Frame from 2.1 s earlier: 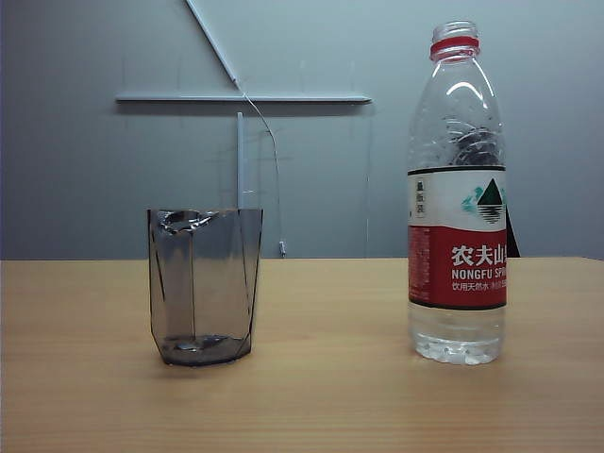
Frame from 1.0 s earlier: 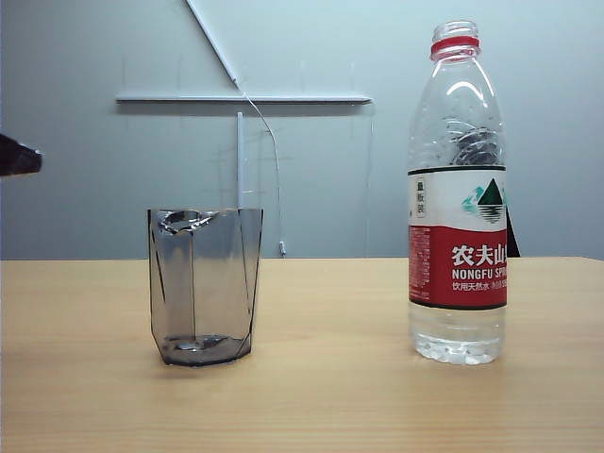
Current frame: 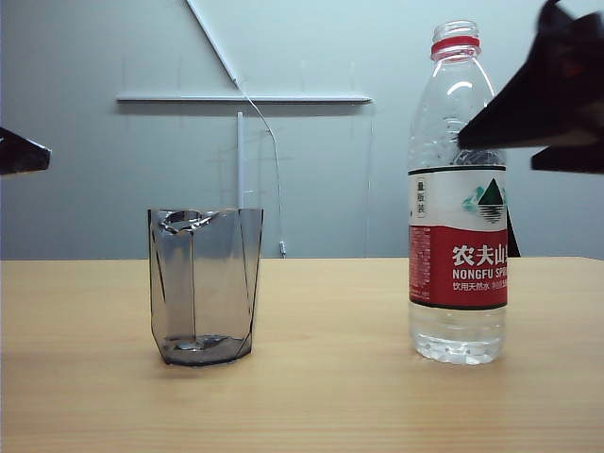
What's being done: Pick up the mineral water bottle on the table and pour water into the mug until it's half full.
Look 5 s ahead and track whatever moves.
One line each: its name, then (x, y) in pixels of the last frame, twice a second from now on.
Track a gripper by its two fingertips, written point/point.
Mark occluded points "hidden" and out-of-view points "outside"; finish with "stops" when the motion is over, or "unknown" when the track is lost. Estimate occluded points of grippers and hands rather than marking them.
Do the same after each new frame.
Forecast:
clear water bottle with red label: (457, 200) (457, 200) (457, 200) (431, 181) (368, 153) (320, 181) (331, 176) (333, 169) (338, 166) (344, 155) (347, 154)
robot's right gripper: (462, 141)/(537, 164) (407, 187)/(479, 203) (406, 192)/(456, 205) (390, 181)/(439, 190) (329, 165)/(363, 148) (294, 215)/(315, 175) (318, 219)/(325, 170) (328, 210)/(326, 157) (337, 205)/(328, 152) (344, 194)/(331, 141) (345, 193)/(331, 141)

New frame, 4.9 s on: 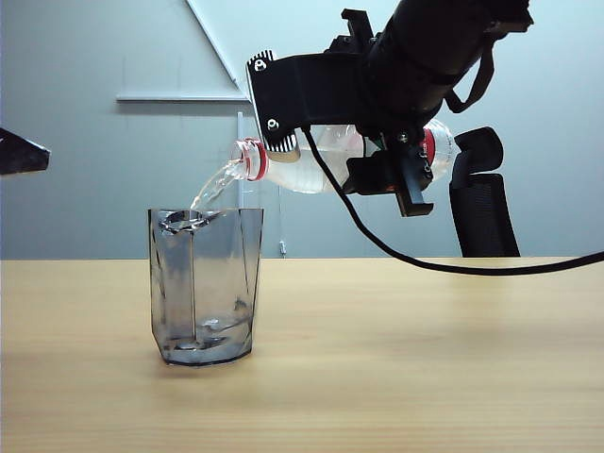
clear water bottle with red label: (347, 155) (346, 153) (346, 153) (346, 152) (344, 153) (335, 163) (341, 152) (369, 181) (411, 202) (433, 198) (436, 200)
robot's left gripper: (48, 161)/(48, 161) (48, 161)/(48, 161) (48, 161)/(48, 161) (48, 161)/(48, 161) (48, 161)/(48, 161) (48, 161)/(48, 161) (47, 161)/(47, 161) (12, 170)/(12, 170) (0, 172)/(0, 172) stops
robot's right gripper: (345, 194)/(331, 141) (344, 192)/(331, 139) (344, 192)/(331, 139) (344, 191)/(331, 138) (344, 192)/(332, 139) (332, 207)/(329, 154) (318, 193)/(340, 148) (316, 176)/(360, 157) (362, 204)/(412, 200) (385, 193)/(437, 200) (385, 195)/(443, 202)

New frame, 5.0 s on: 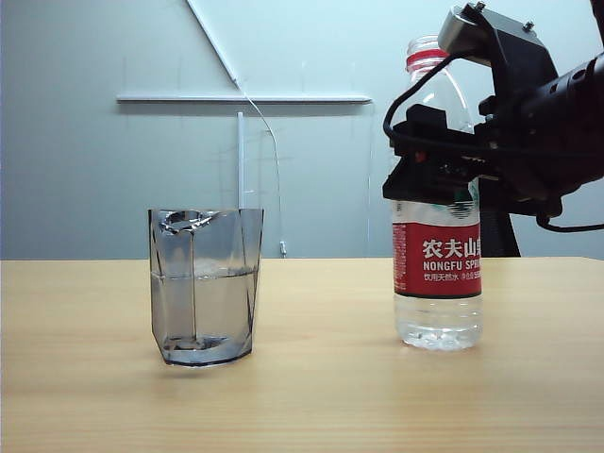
robot's right gripper: (385, 195)/(443, 202) (377, 199)/(454, 209) (384, 208)/(466, 220) (432, 173)/(518, 203) (470, 45)/(507, 83) (550, 41)/(551, 43) (559, 31)/(561, 33) (597, 71)/(598, 72) outside stops

